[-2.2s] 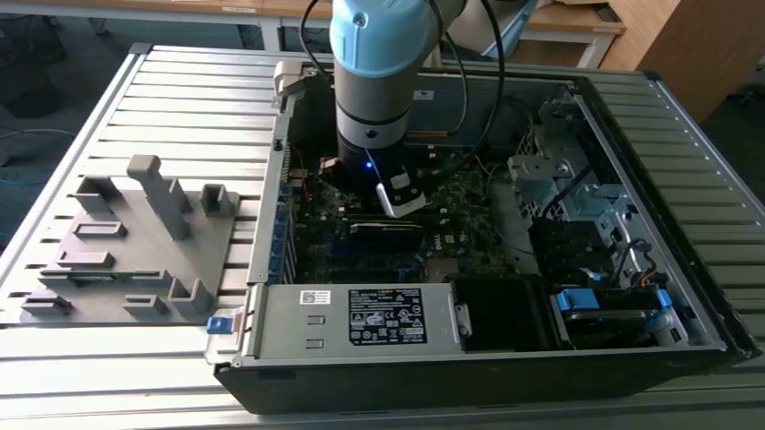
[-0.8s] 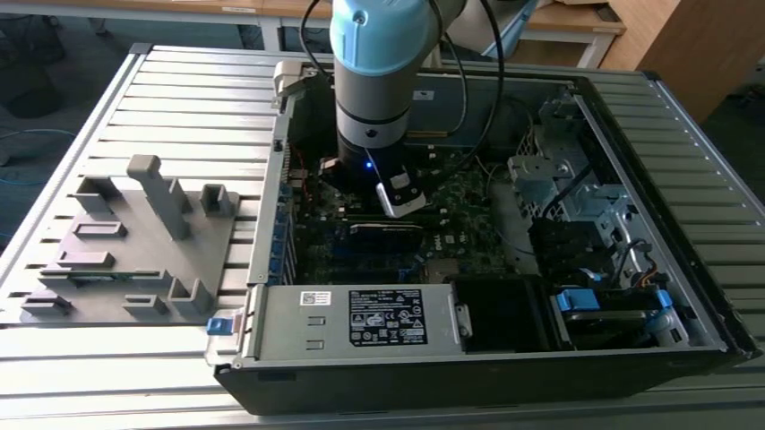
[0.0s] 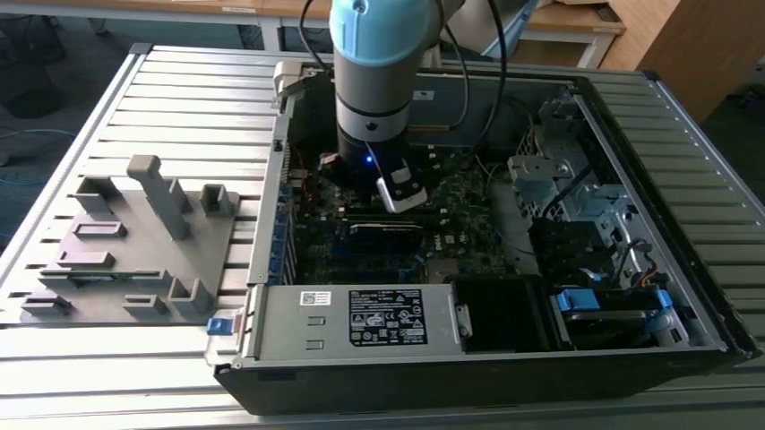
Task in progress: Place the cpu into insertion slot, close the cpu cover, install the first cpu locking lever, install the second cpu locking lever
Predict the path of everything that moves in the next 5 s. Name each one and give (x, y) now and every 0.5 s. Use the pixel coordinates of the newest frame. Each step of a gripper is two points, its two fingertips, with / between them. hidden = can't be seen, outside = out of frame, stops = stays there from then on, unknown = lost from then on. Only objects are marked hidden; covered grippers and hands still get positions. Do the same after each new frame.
metal cpu locking lever: (366, 198) (367, 197) (367, 196) (369, 195) (375, 195) (381, 195) (385, 195) (387, 195) (389, 196) stops
gripper: (371, 199)/(370, 199) (371, 194)/(371, 194) (371, 191)/(371, 191) (372, 190)/(372, 190) (380, 190)/(379, 190) (389, 190)/(389, 190) (399, 190)/(398, 190) (401, 190)/(401, 190) stops

